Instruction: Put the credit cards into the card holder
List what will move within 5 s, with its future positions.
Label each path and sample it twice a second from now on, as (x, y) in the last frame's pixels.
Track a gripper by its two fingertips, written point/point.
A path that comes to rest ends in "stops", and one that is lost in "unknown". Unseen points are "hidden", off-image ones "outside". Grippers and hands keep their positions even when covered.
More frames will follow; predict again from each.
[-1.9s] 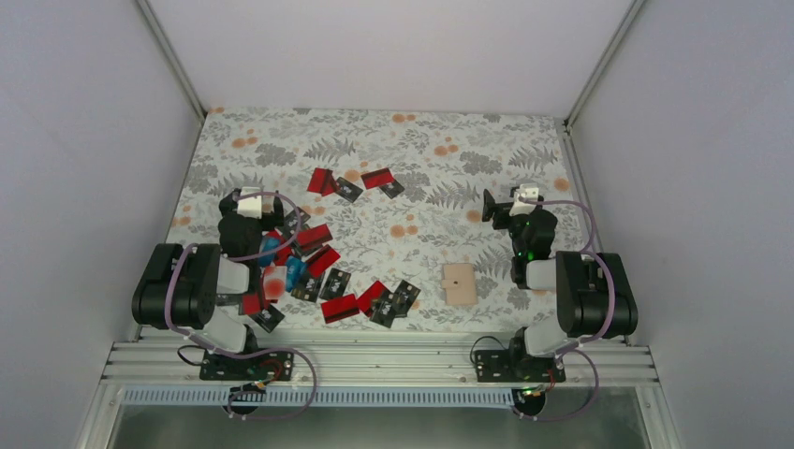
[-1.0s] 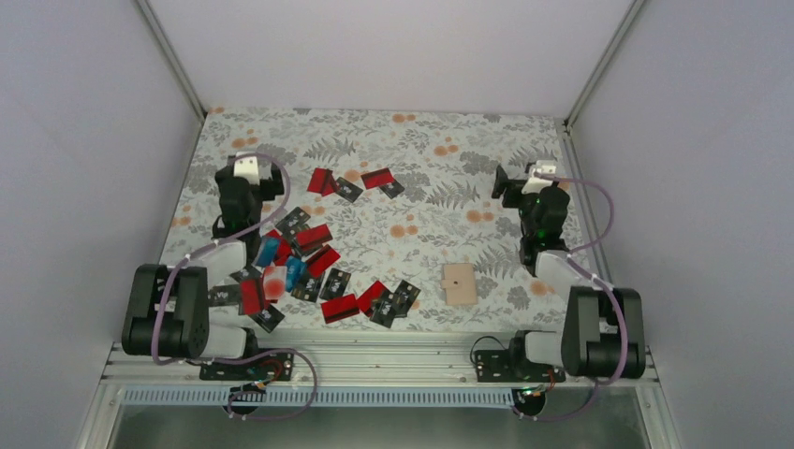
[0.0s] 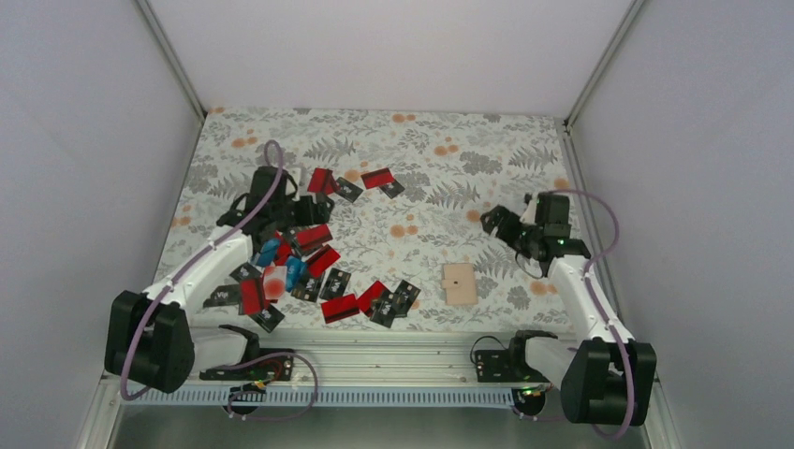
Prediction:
beige card holder: (459, 284) (459, 284) (455, 282) (445, 274) (434, 243) (425, 227) (424, 223) (429, 226) (429, 219) (425, 219) (418, 224)
robot's left gripper: (300, 206)/(333, 203) (364, 249)/(393, 254) (390, 251)/(417, 258) (404, 249)/(429, 255) (394, 233)/(416, 235) (401, 225)/(413, 226) (411, 226)/(413, 226) (416, 220)/(417, 221) (414, 221)/(417, 223) (370, 196)/(398, 208) (384, 209)/(407, 222)
robot's right gripper: (483, 217)/(510, 235) (467, 263)/(485, 278) (464, 284)/(472, 290) (459, 284)/(460, 285) (449, 247)/(450, 248) (441, 227)/(442, 227) (433, 220)/(444, 225) (433, 226)/(436, 226) (435, 226)/(435, 226) (430, 217)/(431, 217) (413, 224)/(414, 225)

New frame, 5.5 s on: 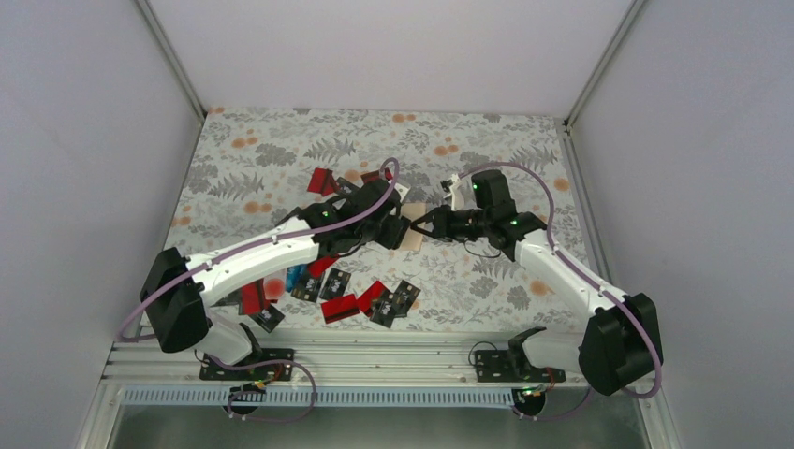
beige card holder: (411, 228) (413, 228) (414, 231) (412, 236) (411, 237) (409, 238) (409, 238) (403, 243) (398, 246) stops
robot's left gripper: (384, 212)/(407, 226) (384, 215)/(408, 227) (314, 213)/(341, 219) (356, 216)/(379, 223) (376, 227)/(395, 233) (385, 236)/(397, 240) (392, 234)/(393, 234) (383, 233)/(384, 233) stops
robot's right gripper: (412, 226)/(414, 226) (416, 227)/(418, 228) (419, 230)/(421, 230) (415, 236)/(418, 237) (414, 237)/(416, 237) (414, 237)/(416, 238) (414, 237)/(416, 238) (408, 245)/(414, 247) (405, 243)/(424, 247) (387, 246)/(407, 248) (387, 247)/(404, 249)

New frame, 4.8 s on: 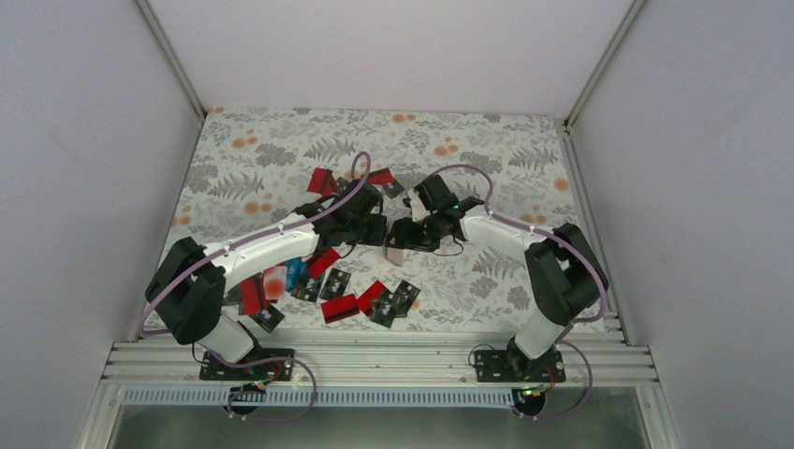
robot's left gripper: (381, 230)/(381, 230) (379, 231)/(380, 231) (375, 230)/(375, 230) (373, 232)/(373, 232) (372, 233)/(373, 233) (372, 233)/(373, 233) (372, 233)/(373, 233) (371, 235)/(372, 235) (370, 235)/(371, 235) (365, 234)/(365, 234) (356, 236)/(357, 236)
robot's right gripper: (386, 243)/(405, 246) (391, 247)/(400, 248) (395, 246)/(408, 247) (391, 239)/(405, 240) (386, 240)/(402, 240) (379, 243)/(395, 242) (384, 246)/(398, 245) (391, 240)/(402, 240) (400, 234)/(405, 234) (415, 231)/(416, 231) (429, 245)/(431, 245)

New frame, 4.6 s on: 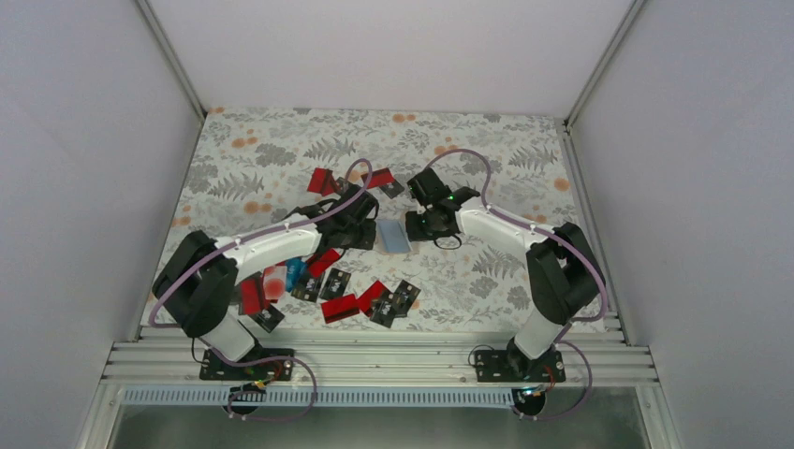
red credit card: (339, 309) (339, 309) (339, 309) (339, 309) (339, 309) (340, 309) (343, 309) hidden hidden hidden (353, 324)
robot's left gripper: (364, 234)/(365, 234) (356, 236)/(356, 236) (347, 236)/(357, 239) (343, 230)/(365, 236) (333, 262)/(357, 269) (316, 299)/(342, 304) (324, 301)/(349, 305) (339, 310)/(363, 317) (349, 312)/(382, 334) (345, 309)/(369, 340) (348, 310)/(364, 333)
robot's right gripper: (416, 231)/(417, 231) (429, 245)/(431, 245) (423, 249)/(434, 251) (420, 243)/(438, 246) (413, 241)/(430, 244) (412, 241)/(429, 244) (411, 238)/(428, 240) (407, 272)/(423, 273) stops

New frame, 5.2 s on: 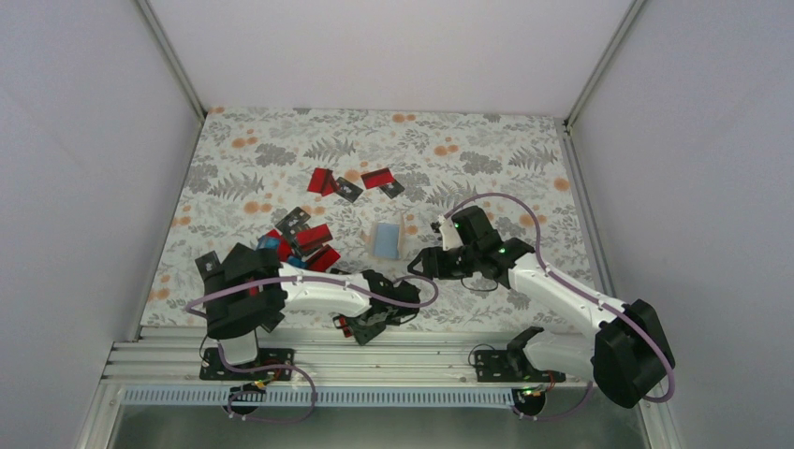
red credit card: (355, 324) (360, 324) (362, 320) (366, 314) hidden hidden (395, 206) (400, 209) stops
robot's left gripper: (349, 313)/(362, 332) (355, 317)/(366, 332) (365, 319)/(370, 327) (369, 312)/(369, 313) (374, 310)/(374, 310) (375, 242)/(375, 242) (390, 207)/(390, 207) (390, 210)/(390, 210) (394, 214)/(394, 214) (360, 206)/(381, 211) (343, 231)/(362, 233)
robot's right gripper: (409, 268)/(425, 269) (409, 269)/(425, 270) (409, 269)/(425, 270) (409, 270)/(424, 270) (410, 269)/(425, 269) (404, 242)/(415, 239) (400, 219)/(407, 211) (409, 209)/(416, 199) (408, 215)/(408, 214) (398, 199)/(398, 199) (406, 209)/(407, 209)

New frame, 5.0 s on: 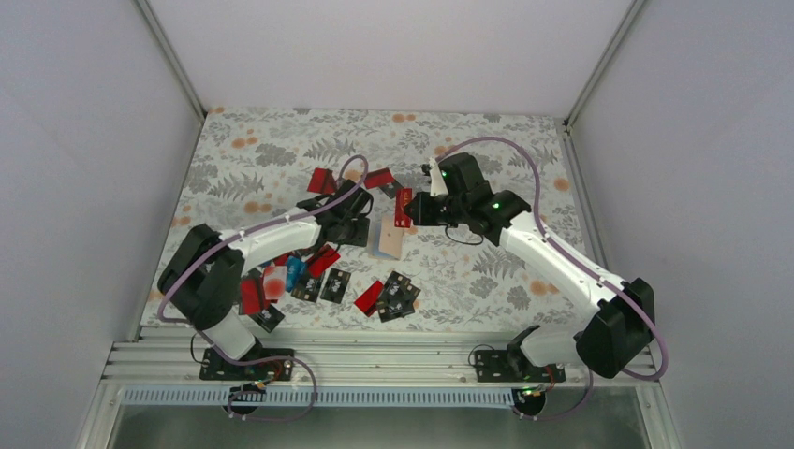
red credit card: (403, 208) (395, 221) (387, 229) (386, 231) (400, 233) (411, 239) (415, 244) (410, 242) stops
robot's left gripper: (347, 231)/(365, 233) (362, 232)/(363, 232) (368, 221)/(369, 221) (369, 222)/(370, 222) (367, 222)/(368, 222) (362, 229)/(363, 229) (360, 235)/(361, 235) (358, 236)/(359, 237) (350, 230)/(361, 232) (366, 220)/(376, 222) (373, 233)/(377, 234)
robot's right gripper: (406, 209)/(407, 209) (397, 222)/(398, 222) (389, 231)/(390, 231) (388, 232)/(389, 232) (401, 231)/(403, 232) (413, 238)/(415, 238) (416, 247)/(417, 247) (412, 241)/(413, 241) stops

